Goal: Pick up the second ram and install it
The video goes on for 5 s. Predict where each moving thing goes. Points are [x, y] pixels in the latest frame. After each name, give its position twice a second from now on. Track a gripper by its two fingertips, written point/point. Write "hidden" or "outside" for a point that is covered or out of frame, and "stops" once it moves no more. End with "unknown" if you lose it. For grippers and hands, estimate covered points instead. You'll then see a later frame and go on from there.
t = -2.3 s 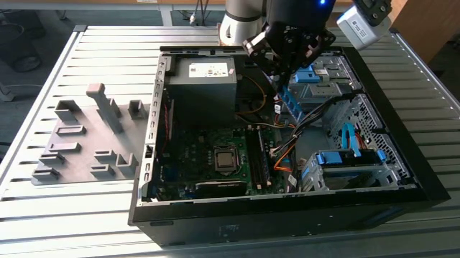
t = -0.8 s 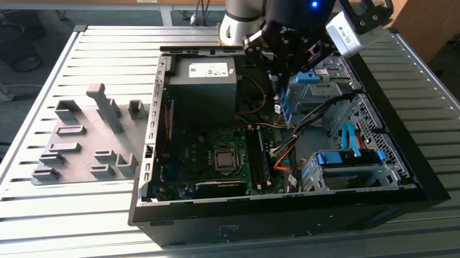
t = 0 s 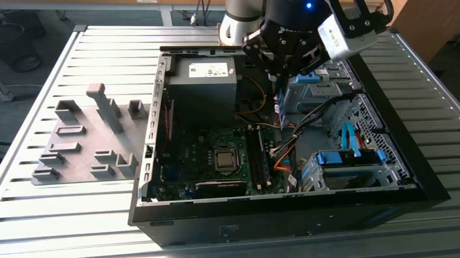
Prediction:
blue RAM stick: [281, 97] [281, 98] [280, 98] [280, 99] [279, 101] [279, 103] [278, 105] [277, 107] [277, 109] stops
gripper: [279, 93]/[276, 93] [279, 93]/[276, 93] [278, 93]/[276, 93] [278, 93]/[276, 93] [278, 94]/[276, 94] [277, 95]/[275, 95] [277, 97]/[274, 97] [276, 100]/[274, 99] stops

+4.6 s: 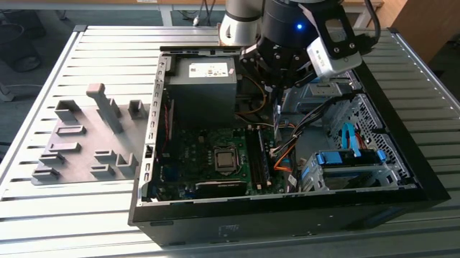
blue RAM stick: [276, 110] [276, 112] [275, 113] [275, 114] [275, 115] [274, 117] [274, 119] [273, 121] [271, 123] [269, 126] [268, 128]
gripper: [275, 102]/[273, 102] [275, 103]/[273, 103] [275, 104]/[272, 104] [274, 105]/[272, 105] [274, 106]/[272, 106] [273, 107]/[271, 107] [273, 109]/[271, 109] [272, 111]/[270, 111] [269, 113]/[267, 113] [266, 115]/[264, 115] [265, 118]/[263, 118]

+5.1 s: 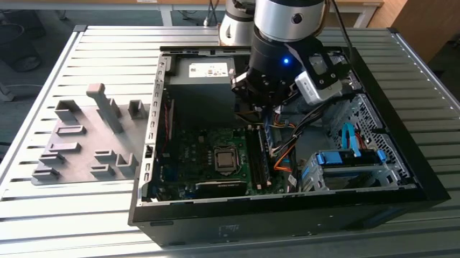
blue RAM stick: [267, 129] [265, 132] [264, 135] [262, 137] [261, 140] [261, 142] [261, 143] [260, 145] [259, 147] [258, 149] [258, 151]
gripper: [265, 118]/[263, 118] [264, 121]/[262, 121] [261, 123]/[259, 123] [260, 125]/[258, 126] [259, 129]/[257, 129] [259, 131]/[257, 131] [258, 133]/[256, 133] [257, 134]/[255, 134] [256, 136]/[254, 136] [256, 139]/[254, 139] [255, 141]/[253, 141]

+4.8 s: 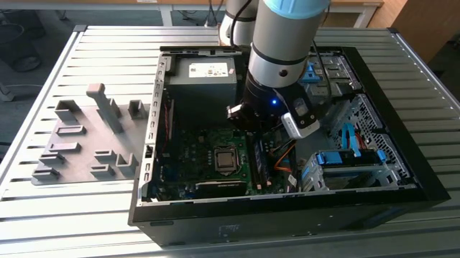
blue RAM stick: [258, 150] [257, 153] [257, 154] [257, 155] [257, 156] [257, 157] stops
gripper: [255, 140]/[254, 140] [255, 142]/[253, 142] [255, 144]/[253, 145] [255, 145]/[253, 145] [255, 147]/[253, 147] stops

